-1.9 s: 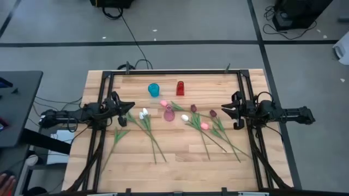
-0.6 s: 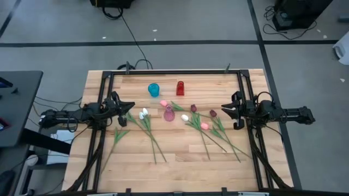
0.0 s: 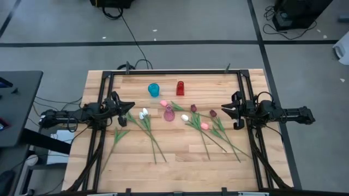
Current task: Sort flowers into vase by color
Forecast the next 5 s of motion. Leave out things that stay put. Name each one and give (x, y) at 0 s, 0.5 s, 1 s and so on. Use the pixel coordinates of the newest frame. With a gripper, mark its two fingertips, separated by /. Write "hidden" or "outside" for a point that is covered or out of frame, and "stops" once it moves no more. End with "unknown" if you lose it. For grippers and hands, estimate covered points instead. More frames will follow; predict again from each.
robot's left gripper: (135, 103)/(135, 105) (135, 103)/(135, 105) (135, 103)/(135, 105) (135, 103)/(135, 105) (135, 103)/(135, 104) (131, 99)/(131, 100) (133, 99)/(133, 100) (149, 110)/(149, 111) (148, 121)/(149, 122) (146, 128)/(147, 129) (148, 131)/(149, 132)
robot's right gripper: (222, 109)/(221, 105) (222, 109)/(221, 105) (222, 109)/(221, 105) (222, 109)/(221, 105) (222, 109)/(221, 105) (222, 109)/(221, 105) (227, 102)/(227, 99) (224, 103)/(224, 100) (216, 96)/(217, 93) (209, 94)/(210, 91) (209, 90)/(212, 85)

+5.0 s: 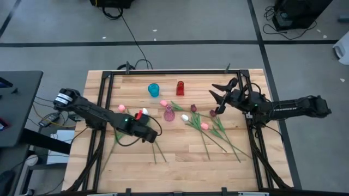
white tulip: (149, 134) (149, 134) (149, 134) (150, 135) (151, 135) (152, 136) (152, 129) (159, 111) (174, 95) (187, 96) (181, 97)
robot's left gripper: (148, 131)/(149, 132) (149, 132)/(152, 133) (148, 131)/(153, 133) (150, 130)/(150, 130) (151, 131)/(153, 132) (150, 132)/(154, 133) (152, 132)/(153, 132) (148, 109)/(149, 110) (181, 88)/(181, 89) (194, 95)/(194, 96) (190, 99)/(190, 100)
robot's right gripper: (209, 90)/(212, 85) (208, 91)/(211, 85) (207, 93)/(210, 87) (207, 93)/(210, 87) (207, 93)/(210, 87) (207, 93)/(210, 87) (207, 93)/(210, 87) (207, 93)/(210, 87) (208, 91)/(211, 86) (213, 96)/(215, 90) (213, 96)/(216, 90)

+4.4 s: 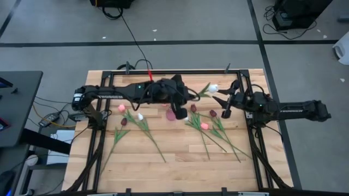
white tulip: (189, 95) (182, 97) (176, 98) (175, 98) (175, 97) (177, 98) (176, 102) stops
robot's left gripper: (194, 96)/(194, 97) (193, 99)/(193, 100) (177, 96)/(177, 96) (172, 92)/(172, 93) (175, 95)/(176, 95) (177, 98)/(177, 99) (165, 97)/(167, 101) (144, 125)/(148, 126) (149, 133)/(153, 133) (148, 134)/(153, 134) (148, 131)/(148, 131)

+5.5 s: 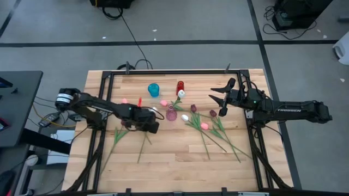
white tulip: (147, 133) (152, 114) (157, 95) (162, 87) (165, 95) (169, 103) (167, 102) stops
robot's left gripper: (148, 129)/(148, 129) (155, 111)/(155, 111) (161, 90)/(161, 90) (162, 84)/(162, 84) (169, 90)/(169, 90) (170, 102)/(171, 105) (154, 112)/(157, 115) (133, 119)/(137, 120) (135, 122)/(139, 122) (135, 120)/(139, 120) (135, 122)/(136, 122)

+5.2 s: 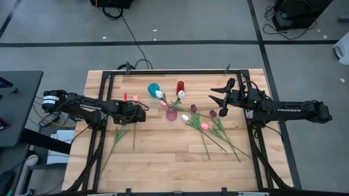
pink tulip: (135, 121) (139, 115) (146, 93) (156, 76) (164, 65) (162, 66) (160, 68) (158, 66) (156, 66) (154, 72) (154, 77)
robot's left gripper: (136, 123)/(136, 123) (139, 118)/(140, 118) (146, 93)/(146, 93) (152, 73)/(152, 73) (167, 65)/(167, 65) (161, 65)/(161, 65) (159, 71)/(159, 71) (158, 71)/(158, 71) (156, 68)/(156, 68) (153, 74)/(153, 74) (152, 82)/(153, 85)

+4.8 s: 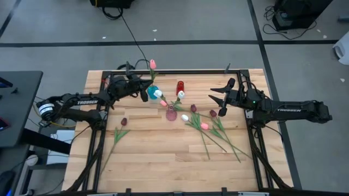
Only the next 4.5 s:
dark purple tulip: (116, 144) (116, 144) (116, 144) (116, 144) (116, 144) (116, 144) (116, 144) (116, 143) (119, 139) (128, 114)
robot's left gripper: (153, 81)/(154, 82) (149, 85)/(152, 89) (141, 91)/(144, 95) (132, 120)/(136, 123) (123, 136)/(128, 139) (118, 143)/(123, 146) (113, 146)/(117, 148) (112, 145)/(115, 147) (119, 140)/(119, 140) (129, 115)/(129, 115)

